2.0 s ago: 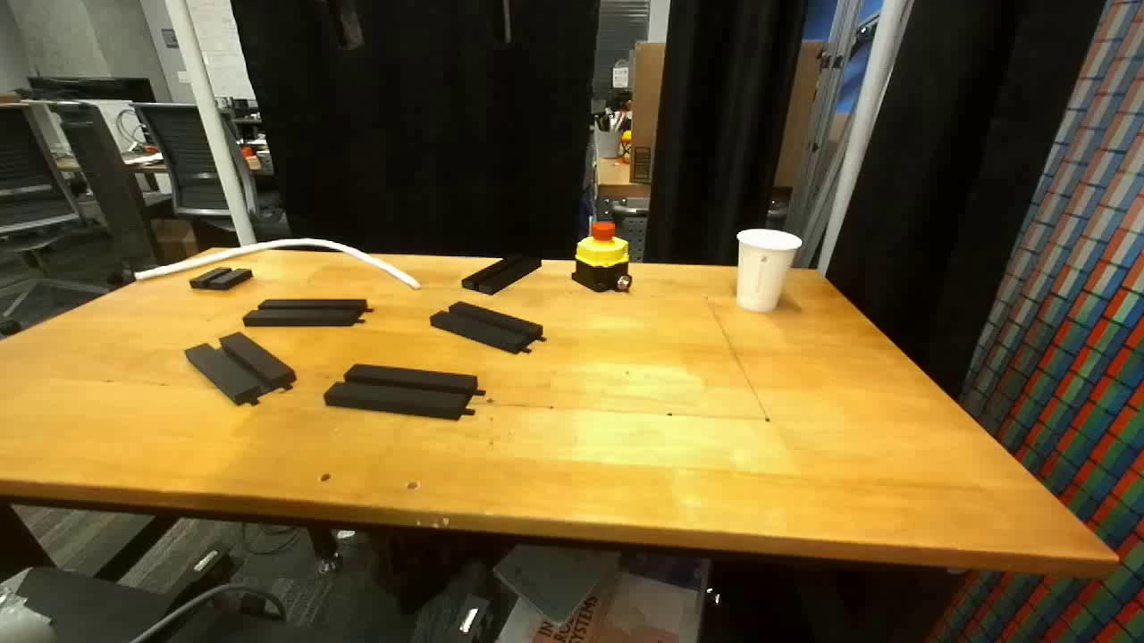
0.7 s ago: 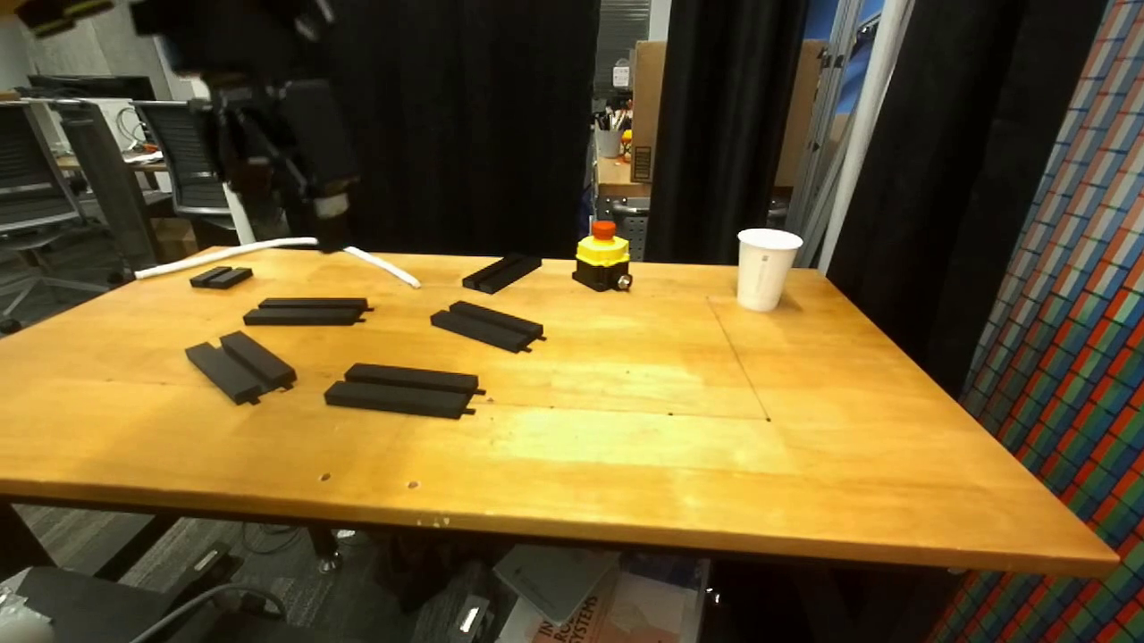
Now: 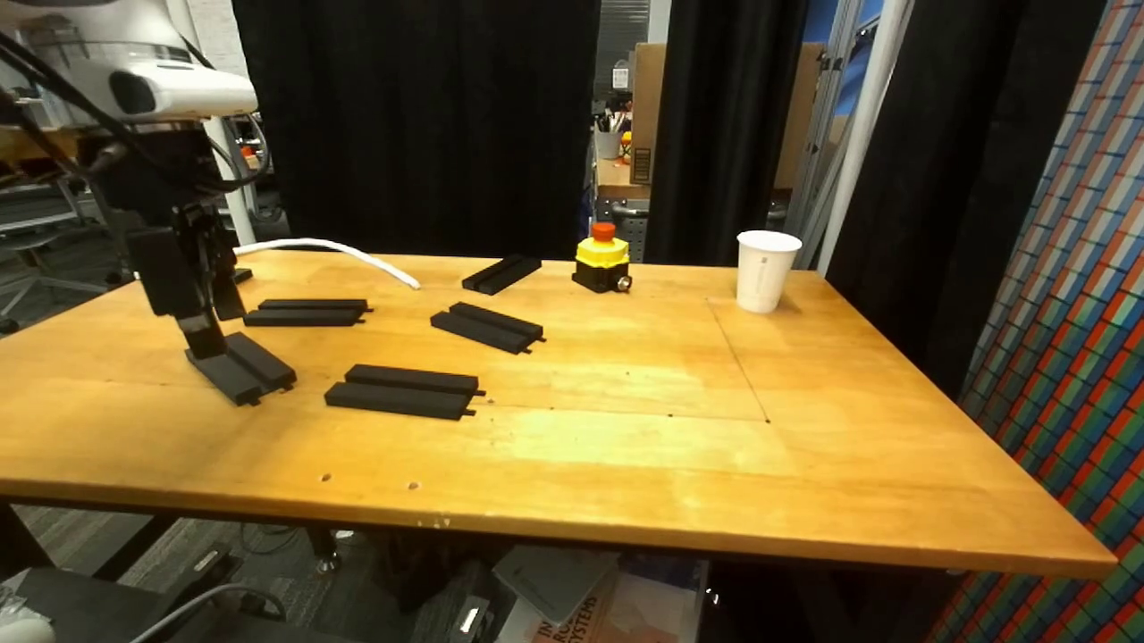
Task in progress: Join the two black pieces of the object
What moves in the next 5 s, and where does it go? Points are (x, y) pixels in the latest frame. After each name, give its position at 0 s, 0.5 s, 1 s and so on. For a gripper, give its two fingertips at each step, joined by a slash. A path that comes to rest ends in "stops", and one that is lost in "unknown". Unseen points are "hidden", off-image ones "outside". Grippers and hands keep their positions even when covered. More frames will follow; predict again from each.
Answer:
gripper: (219, 351)/(235, 318) (247, 392)/(291, 345) (276, 387)/(334, 339) (335, 380)/(385, 329) (345, 385)/(373, 339) (345, 346)/(365, 310) (316, 338)/(349, 312) (330, 392)/(363, 353) (349, 396)/(386, 351) (350, 399)/(395, 354) (363, 404)/(408, 359)

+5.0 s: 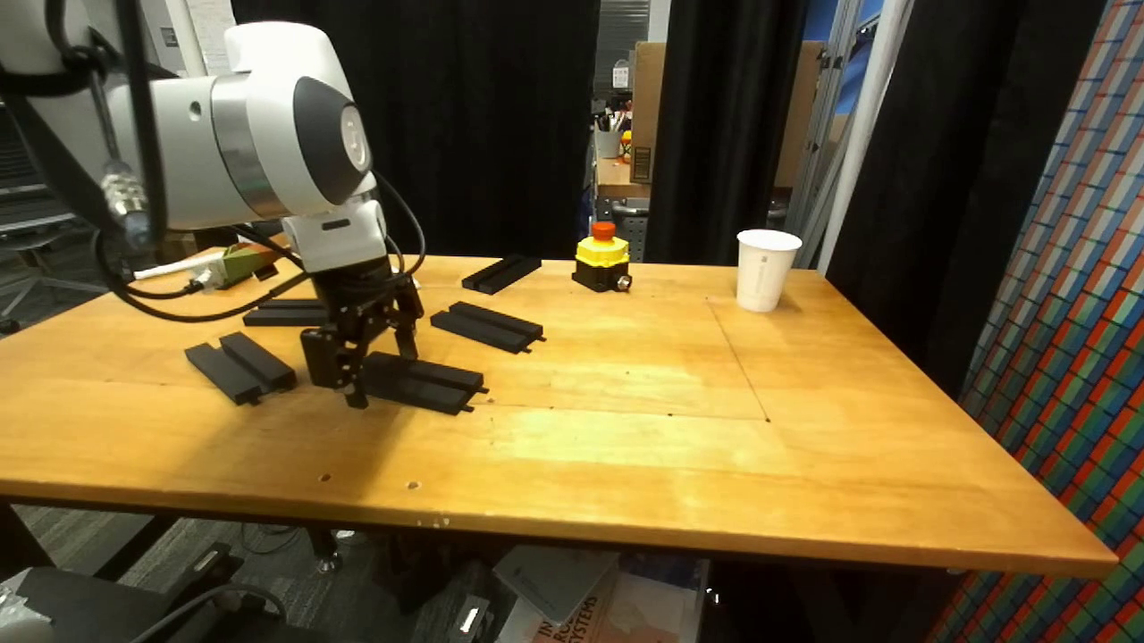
black track piece: (415, 382) (415, 382) (415, 382) (380, 387) (345, 392) (311, 398) (294, 417) (294, 412) (295, 404) stops
gripper: (363, 404)/(408, 359) (373, 396)/(414, 351) (374, 403)/(412, 361) (374, 393)/(401, 360) (298, 415)/(334, 384) (272, 420)/(313, 389) (246, 439)/(297, 406) (253, 433)/(306, 398) (254, 425)/(306, 388) (248, 422)/(301, 385) (252, 417)/(302, 379)

